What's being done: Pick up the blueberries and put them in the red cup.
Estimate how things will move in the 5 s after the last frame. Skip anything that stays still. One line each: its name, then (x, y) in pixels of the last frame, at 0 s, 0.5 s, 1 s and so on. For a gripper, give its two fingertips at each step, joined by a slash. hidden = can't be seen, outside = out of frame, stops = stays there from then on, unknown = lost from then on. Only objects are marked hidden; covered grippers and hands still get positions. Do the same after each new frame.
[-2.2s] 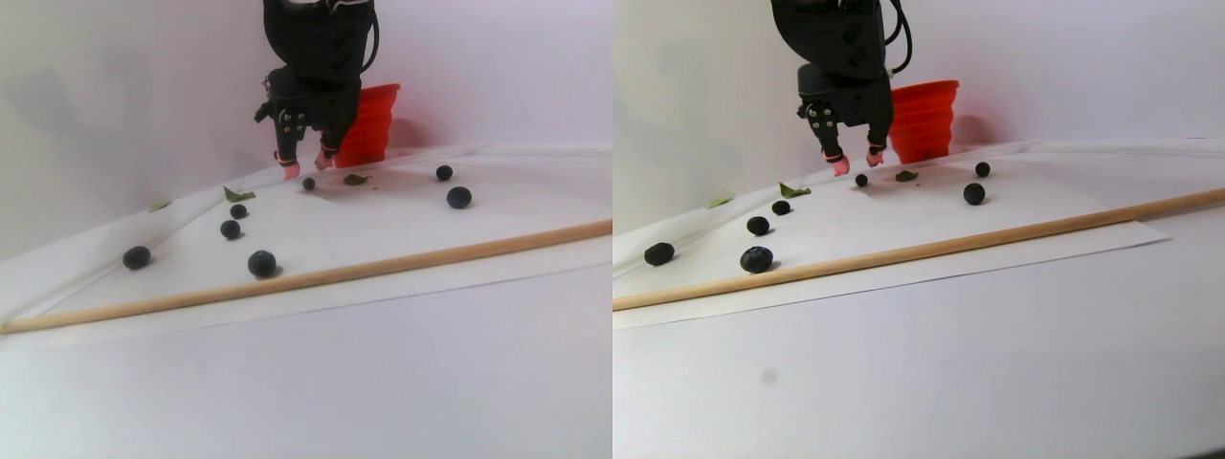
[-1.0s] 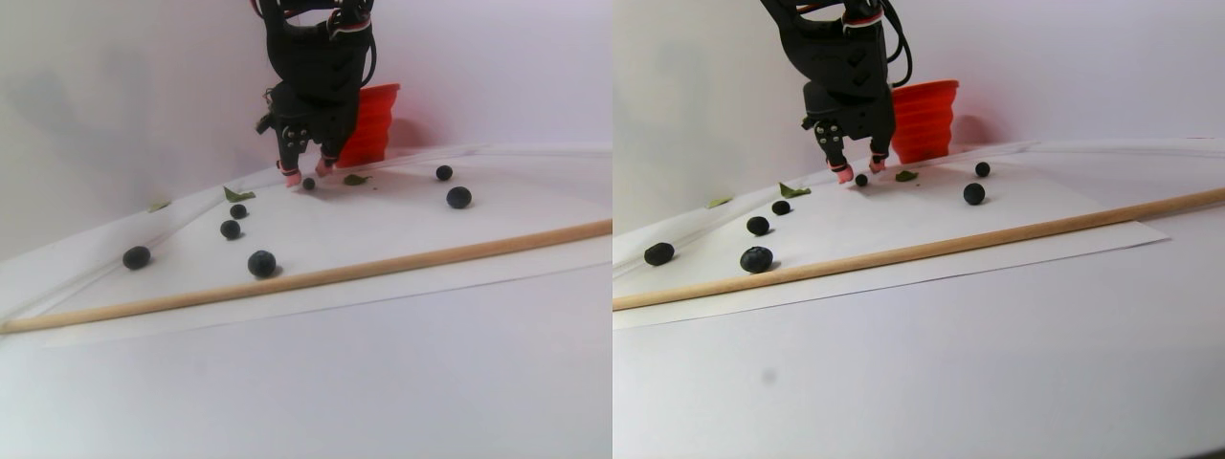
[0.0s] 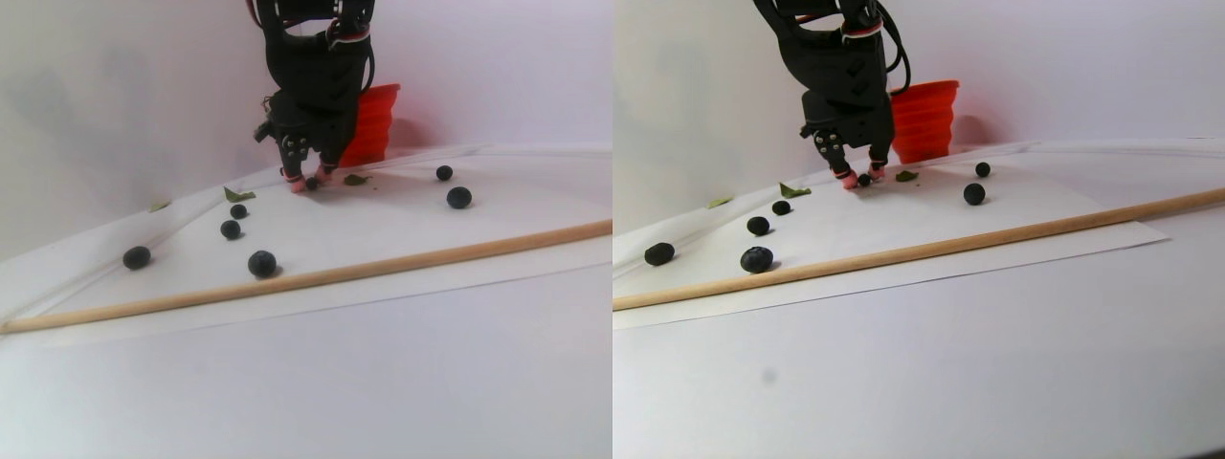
blueberry: (312, 184) (311, 177) (311, 170) (310, 158) (310, 136) (310, 117) (310, 103) (312, 96) (324, 80) hidden hidden
gripper: (299, 191)/(320, 184) (299, 184)/(320, 177) (299, 178)/(320, 170) (299, 165)/(320, 158) (299, 143)/(320, 134) (297, 124)/(320, 115) (299, 111)/(320, 101) (299, 103)/(322, 96) (312, 86)/(333, 78) (317, 81)/(343, 72) (324, 76)/(352, 66)

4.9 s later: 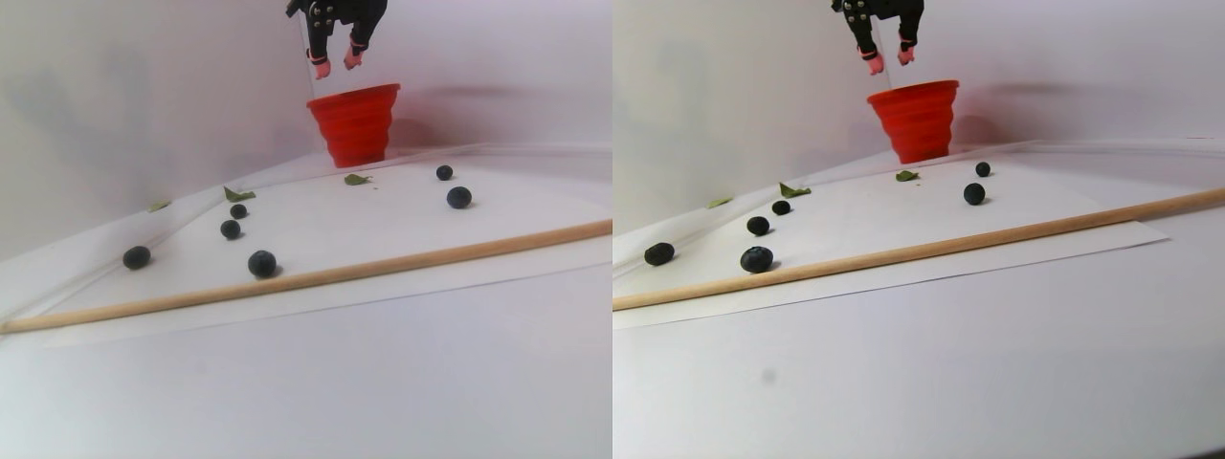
gripper: (322, 77)/(350, 67) (332, 74)/(361, 64) (342, 73)/(371, 61) (357, 75)/(388, 64) (377, 80)/(410, 68) (393, 89)/(428, 73) (406, 94)/(441, 79) (415, 116)/(455, 100) (423, 140)/(463, 126) (426, 156)/(465, 143) (424, 164)/(462, 152)

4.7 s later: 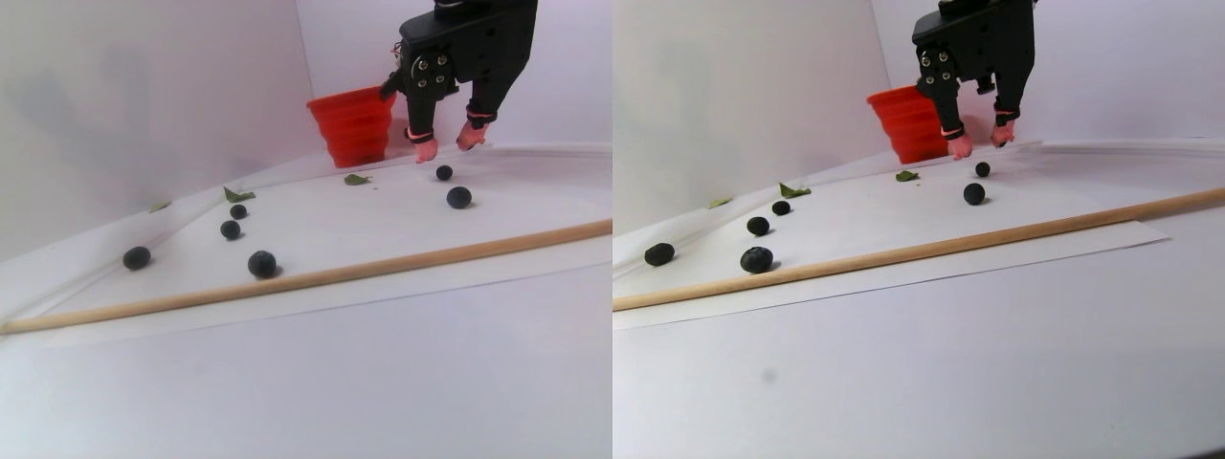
blueberry: (444, 172) (444, 172) (444, 172) (444, 172) (444, 172) (439, 164) (431, 151) (423, 137) (409, 122) (392, 105) (379, 89)
gripper: (427, 161)/(465, 147) (422, 167)/(460, 155) (420, 175)/(458, 163) (421, 180)/(459, 169) (426, 182)/(457, 170) (424, 173)/(451, 162) (415, 159)/(442, 149) (407, 145)/(434, 135) (395, 129)/(421, 120) (380, 112)/(403, 103) (368, 97)/(391, 89)

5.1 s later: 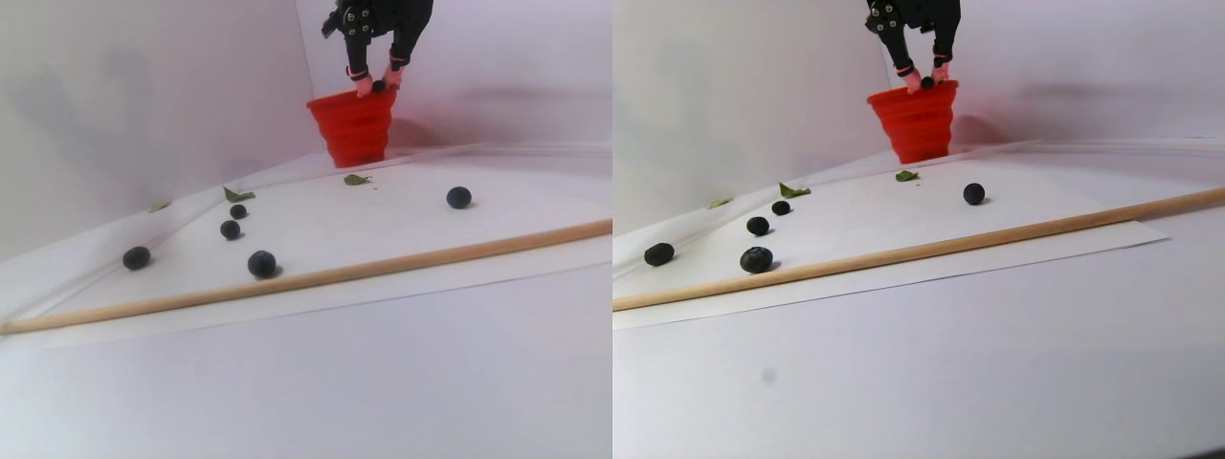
blueberry: (377, 86) (371, 82) (365, 61) (353, 55) (350, 67) hidden hidden hidden hidden hidden hidden
gripper: (366, 94)/(389, 86) (360, 88)/(383, 80) (351, 70)/(376, 59) (340, 62)/(363, 53) (336, 75)/(360, 66) (331, 76)/(358, 68) (329, 65)/(360, 55) (345, 71)/(377, 60) (361, 77)/(395, 66) (374, 91)/(411, 79) (387, 108)/(426, 95)

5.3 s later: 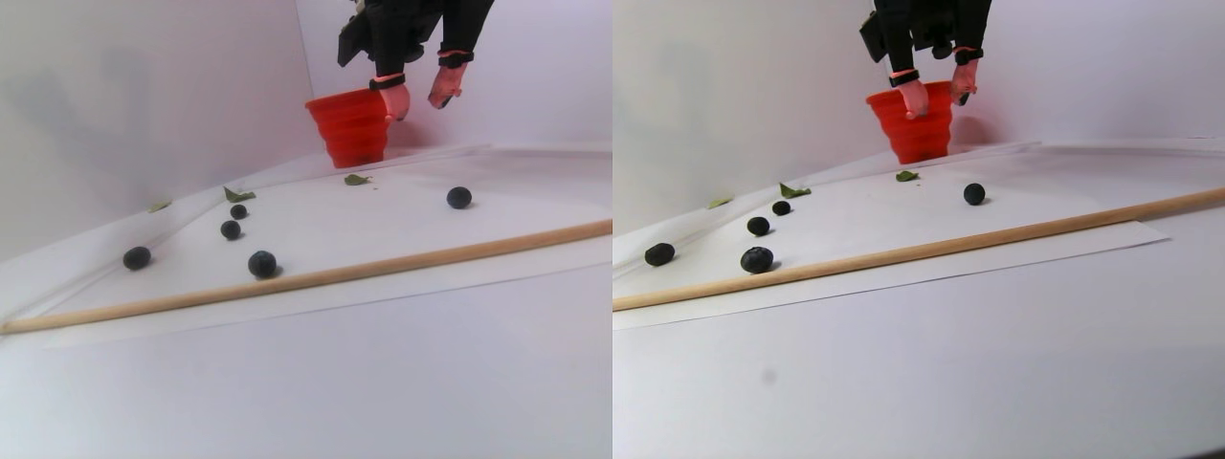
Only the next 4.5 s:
gripper: (396, 119)/(436, 105) (407, 135)/(448, 119) (414, 147)/(457, 132) (421, 160)/(466, 145) (424, 178)/(469, 163) (428, 196)/(472, 181) (433, 210)/(477, 194) stops

